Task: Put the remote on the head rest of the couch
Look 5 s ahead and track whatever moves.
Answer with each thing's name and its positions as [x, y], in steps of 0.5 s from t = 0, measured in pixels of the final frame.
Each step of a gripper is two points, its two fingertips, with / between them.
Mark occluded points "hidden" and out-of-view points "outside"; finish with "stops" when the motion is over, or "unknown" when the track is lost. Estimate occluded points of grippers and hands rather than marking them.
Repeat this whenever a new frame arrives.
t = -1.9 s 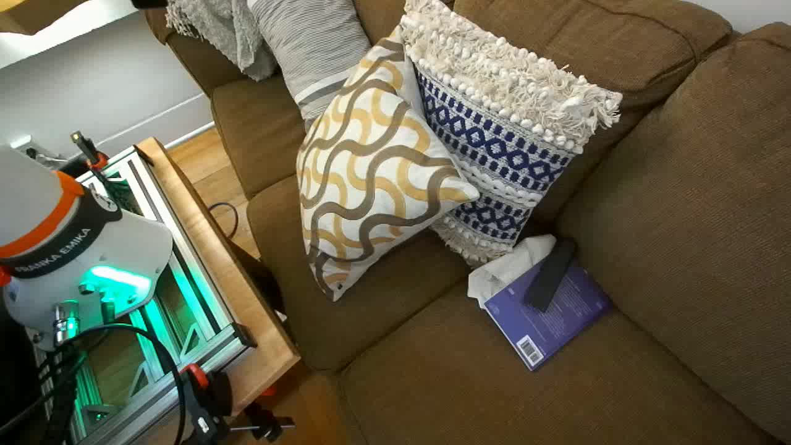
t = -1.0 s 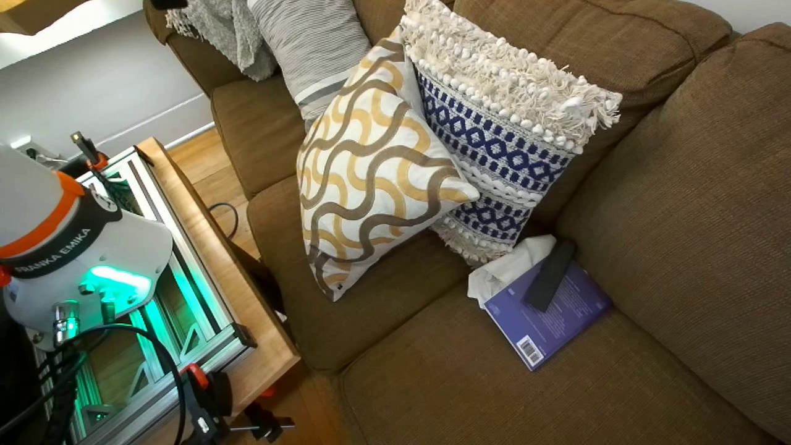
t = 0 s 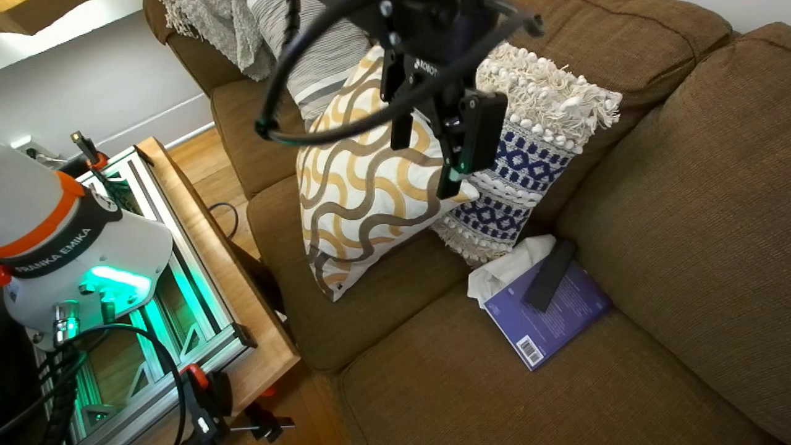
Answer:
gripper: [447, 195]/[402, 151] [472, 175]/[423, 136] [493, 252]/[457, 205] [502, 262]/[467, 214] [511, 259]/[480, 212] [534, 296]/[507, 252] [521, 307]/[497, 263] [542, 320]/[503, 280] [551, 329]/[507, 294] [566, 313]/[520, 282] [582, 299]/[537, 272]

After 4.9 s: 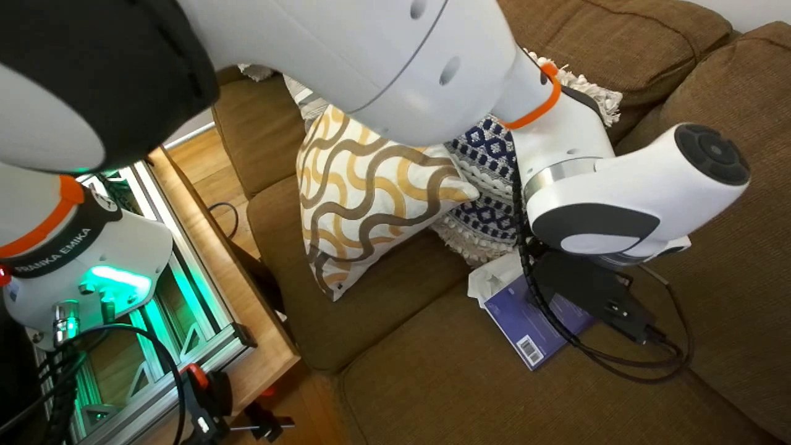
gripper: [580, 297]/[535, 270] [574, 304]/[532, 281] [572, 303]/[531, 283] [554, 294]/[533, 284] [548, 293]/[541, 289] [559, 291]/[530, 273] [554, 287]/[518, 263] [561, 310]/[528, 284] [546, 308]/[527, 292] [573, 290]/[548, 279] [569, 262]/[540, 257]

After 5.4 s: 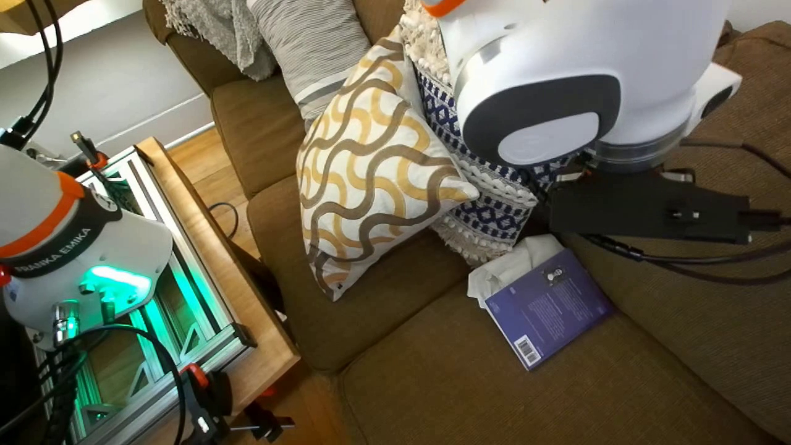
gripper: [633, 219]/[594, 217] [707, 84]/[650, 101] outside outside outside/[588, 0] outside outside outside [622, 9]/[596, 3] [636, 2]/outside outside

